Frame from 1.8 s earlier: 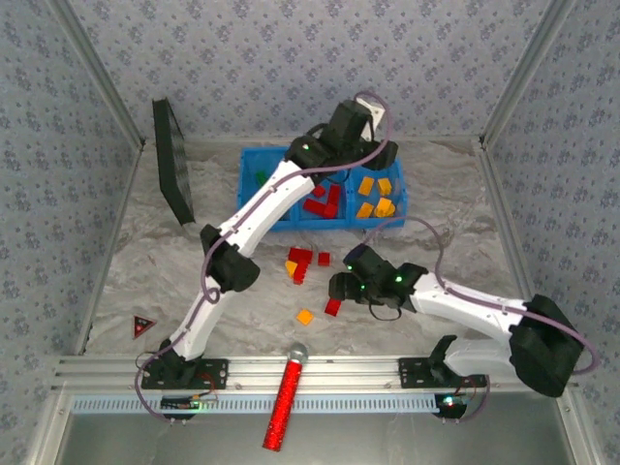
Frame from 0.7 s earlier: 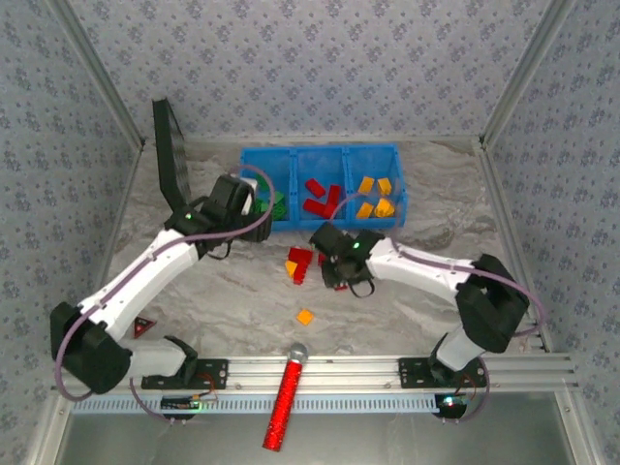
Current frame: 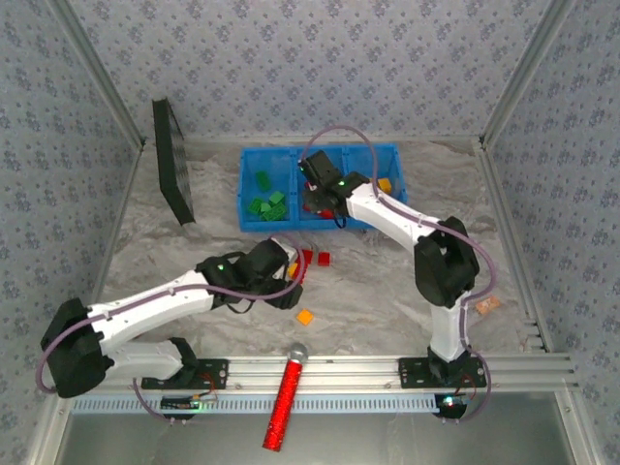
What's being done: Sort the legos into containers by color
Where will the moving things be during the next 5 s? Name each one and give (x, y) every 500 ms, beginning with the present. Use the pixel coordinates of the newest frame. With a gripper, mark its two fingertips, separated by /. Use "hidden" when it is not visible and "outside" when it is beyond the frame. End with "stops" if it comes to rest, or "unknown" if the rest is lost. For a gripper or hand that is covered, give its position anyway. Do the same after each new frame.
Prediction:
yellow square brick: (305, 317) hidden hidden hidden hidden hidden hidden hidden hidden (361, 211) (361, 211)
robot's left gripper: (272, 280)/(295, 292) (288, 305)/(310, 320) (295, 310)/(317, 323) (296, 311)/(311, 320) (313, 307)/(322, 313) (361, 230)/(370, 236) (373, 199)/(382, 203) (379, 199)/(388, 203) (376, 196)/(393, 202) (370, 184)/(391, 192) (322, 144)/(348, 149)
robot's right gripper: (314, 197)/(323, 194) (313, 198)/(321, 194) (312, 200)/(325, 194) (309, 199)/(327, 190) (326, 179)/(350, 172) (382, 191)/(412, 192) (414, 235)/(446, 244) (415, 248)/(448, 259) (412, 246)/(444, 257) (393, 246)/(423, 254) (343, 258)/(372, 260)

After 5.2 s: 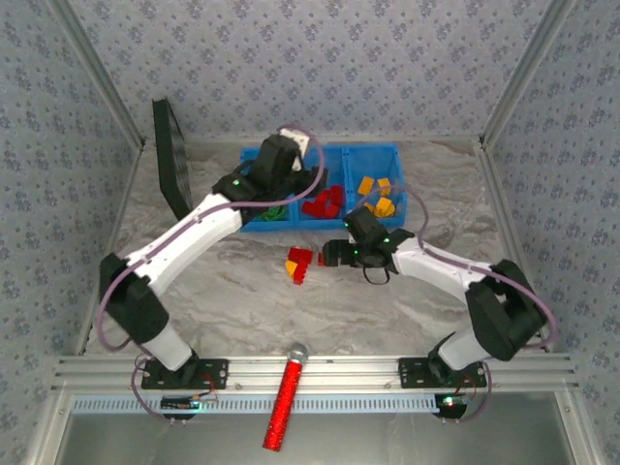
small red square brick: (324, 259) (324, 259) hidden hidden hidden hidden hidden hidden (322, 212) hidden (322, 212)
robot's left gripper: (293, 166)/(321, 172) (239, 192)/(270, 195) (229, 202)/(260, 203) (239, 245)/(267, 242) (262, 264)/(288, 264) (267, 272)/(293, 273) (271, 272)/(295, 272) (274, 270)/(294, 270) (274, 269)/(287, 270) (293, 238)/(304, 239) (347, 194)/(358, 196)
robot's right gripper: (329, 256)/(357, 256) (316, 257)/(337, 254) (322, 258)/(332, 256) (318, 207)/(328, 204) (319, 198)/(328, 196) (317, 204)/(330, 200) (313, 206)/(331, 201) (314, 207)/(333, 201) (317, 202)/(336, 196) (341, 210)/(362, 204) (378, 253)/(401, 253)

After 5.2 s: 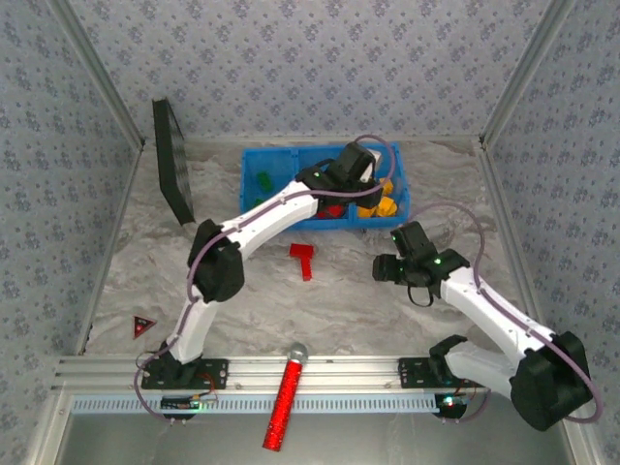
long narrow red brick: (306, 269) (306, 269) (306, 269) (306, 269) (306, 269) (306, 269) (307, 269) hidden hidden hidden (312, 191)
robot's left gripper: (365, 191)/(375, 194) (382, 196)/(392, 199) (378, 201)/(394, 205) (378, 162)/(398, 167) (293, 155)/(316, 158) (209, 198)/(235, 195) (196, 221)/(222, 216) (202, 249)/(228, 244) (222, 276)/(247, 273) (239, 283)/(265, 285) (273, 255)/(295, 267)
robot's right gripper: (379, 269)/(401, 272) (374, 288)/(396, 293) (372, 285)/(393, 291) (364, 287)/(385, 291) (313, 276)/(339, 274) (290, 267)/(314, 261) (305, 268)/(314, 265) (319, 218)/(326, 216) (317, 191)/(324, 187) (316, 188)/(329, 182) (320, 182)/(337, 175)

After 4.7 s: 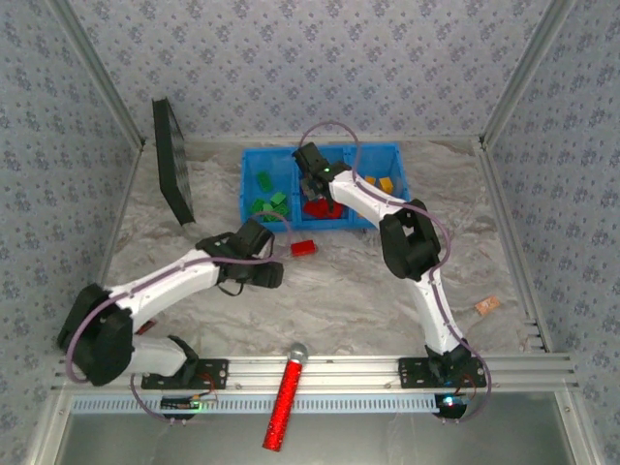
wide red brick: (303, 248) (303, 248) hidden hidden hidden hidden hidden (335, 198) stops
robot's left gripper: (250, 272)/(276, 277) (282, 245)/(302, 260) (293, 241)/(310, 256) (303, 252)/(311, 259) (308, 255)/(315, 260) (317, 175)/(327, 178) (330, 183)/(339, 186) (330, 186)/(341, 188) (323, 186)/(337, 189) (248, 148)/(283, 156) (152, 241)/(187, 231)
robot's right gripper: (315, 188)/(329, 182) (327, 179)/(347, 171) (342, 186)/(365, 179) (347, 188)/(370, 182) (381, 203)/(406, 202) (410, 211)/(438, 214) (414, 212)/(442, 215) (416, 213)/(445, 217) (413, 211)/(442, 215) (409, 227)/(444, 228) (407, 216)/(440, 215)

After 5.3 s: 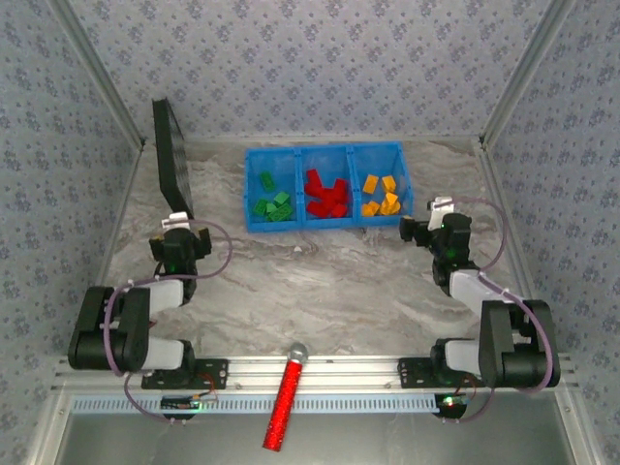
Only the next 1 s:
robot's left gripper: (163, 238)/(197, 231) (171, 224)/(204, 220) (174, 224)/(206, 220)

